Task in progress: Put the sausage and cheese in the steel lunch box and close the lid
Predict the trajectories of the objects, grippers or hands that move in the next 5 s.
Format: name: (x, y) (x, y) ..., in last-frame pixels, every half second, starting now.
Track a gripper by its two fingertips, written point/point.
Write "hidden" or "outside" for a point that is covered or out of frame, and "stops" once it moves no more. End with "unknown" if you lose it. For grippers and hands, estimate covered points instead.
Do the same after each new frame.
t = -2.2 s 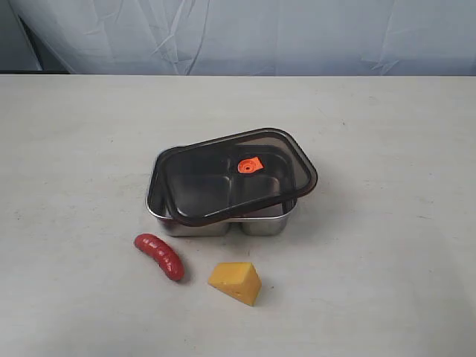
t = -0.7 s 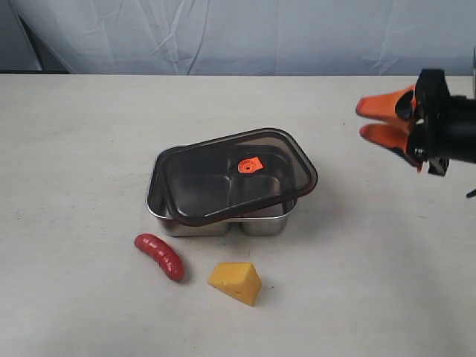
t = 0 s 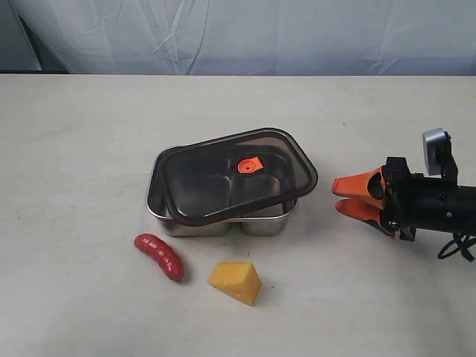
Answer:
tinted lid with orange seal: (238, 177) (238, 177) (237, 177) (237, 173) (237, 166) (245, 139) (320, 77) (402, 82) (383, 179) (388, 213) (373, 242)
robot's right gripper: (332, 184)/(339, 205) (309, 178)/(317, 197) (305, 168)/(313, 185) (292, 171)/(300, 186) (293, 173)/(297, 181) (305, 138)/(307, 145) (341, 51)/(346, 58) (464, 105)/outside (390, 205)/(399, 194) (376, 259)/(387, 247) (357, 275)/(377, 256)

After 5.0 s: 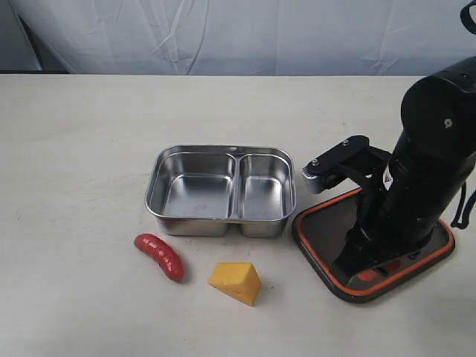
red sausage: (161, 255) (161, 255) (161, 255) (161, 258) (160, 261) (159, 264) (123, 240) (173, 206) (212, 196) (204, 195) (186, 197)
robot's right gripper: (357, 275)/(377, 256) (282, 271)/(303, 253) (146, 268)/(182, 238) (142, 274)/(176, 252) (151, 280)/(182, 259) (160, 283)/(180, 268) (125, 255)/(148, 237) (188, 179)/(210, 168) (213, 202)/(244, 181) (225, 275)/(253, 241) (228, 283)/(255, 250)

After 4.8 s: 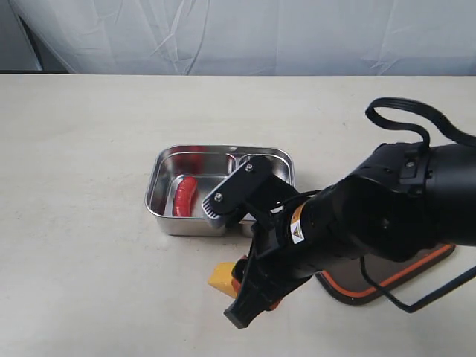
tinted lid with orange seal: (373, 242) (373, 242) (373, 242) (373, 242) (373, 242) (373, 242) (373, 242) (373, 246) (373, 250) (375, 257) (383, 280)
yellow cheese wedge: (237, 282) (237, 282) (237, 282) (238, 279) (233, 225) (275, 167) (264, 199) stops
robot's right gripper: (234, 290)/(261, 256) (229, 294)/(256, 262) (225, 296)/(251, 266) (228, 293)/(247, 271) (216, 226)/(240, 205) (264, 176)/(289, 165) (246, 182)/(276, 169) (404, 200)/(446, 204) (428, 238)/(467, 243) (436, 252)/(442, 253) (437, 249)/(440, 249)

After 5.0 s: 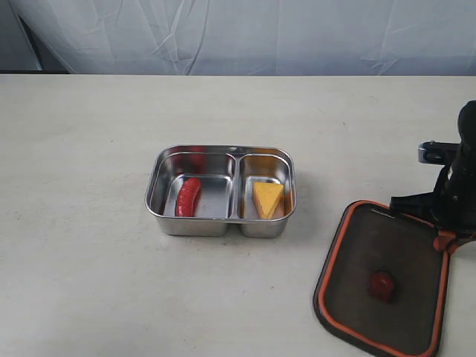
tinted lid with orange seal: (383, 280) (385, 244) (371, 212) (319, 228) (294, 246) (285, 255) (283, 245) (283, 256) (264, 231) (254, 214) (222, 201)
robot's left gripper: outside outside outside outside (68, 238)/(68, 238) (141, 207)/(145, 209) outside/(12, 174) (151, 226)/(168, 232) (177, 186)/(193, 181) (175, 177)/(201, 167) (174, 183)/(200, 174)
robot's right gripper: (437, 249)/(440, 249) (441, 208)/(444, 209) (429, 168)/(433, 169) (362, 167)/(365, 167) (328, 177)/(331, 177) (318, 177)/(320, 177) (317, 164)/(319, 164) (314, 176)/(317, 176) (304, 156)/(307, 156) (300, 142)/(303, 142) (278, 128)/(280, 128)

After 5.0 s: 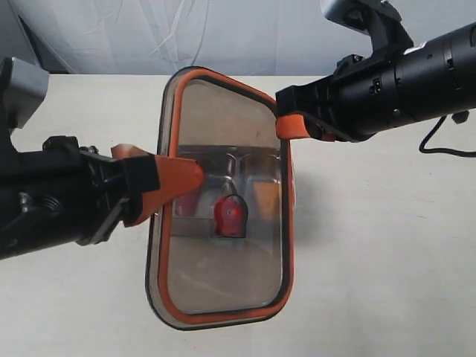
tinted lid with orange seal: (222, 201) (199, 190) (177, 113) (54, 51) (53, 27) (107, 62) (162, 97) (187, 152) (211, 167) (213, 178) (213, 183)
robot's left gripper: (174, 183)/(200, 174) (176, 176)/(187, 177) (149, 96)/(160, 101) (32, 25)/(46, 33) (10, 55)/(16, 69) (125, 103)/(132, 115) (144, 97)/(147, 110) (196, 149)/(197, 160) (219, 167)/(219, 177) (220, 179)/(220, 189) (222, 182)/(222, 195)
robot's right gripper: (278, 128)/(280, 128) (268, 125)/(270, 125) (256, 88)/(285, 90) (300, 37)/(334, 36) (311, 75)/(345, 70) (320, 92)/(353, 83) (338, 82)/(374, 74) (445, 51)/outside (448, 61)/outside stops

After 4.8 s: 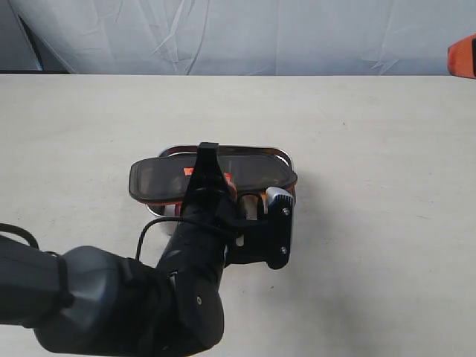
tinted lid with orange seal: (213, 179) (214, 187) (207, 190) (205, 195) (203, 199) (202, 201) (203, 203) stops
red sausage: (187, 198) hidden hidden hidden hidden hidden hidden hidden hidden (184, 211) (184, 211)
yellow cheese wedge: (267, 199) (267, 199) (267, 199) (266, 204) (266, 208) (266, 214) (266, 219) stops
steel two-compartment lunch box: (221, 191) (221, 191) (221, 191) (220, 196) (220, 200) (221, 205) stops
robot's left gripper: (221, 182)/(221, 192) (224, 174)/(224, 210) (209, 180)/(211, 219) (199, 183)/(203, 223) (207, 194)/(209, 235) (206, 196)/(204, 238) (201, 204)/(200, 248) (193, 209)/(192, 254) (204, 225)/(199, 271) (168, 177)/(179, 212) (45, 52)/(46, 53)

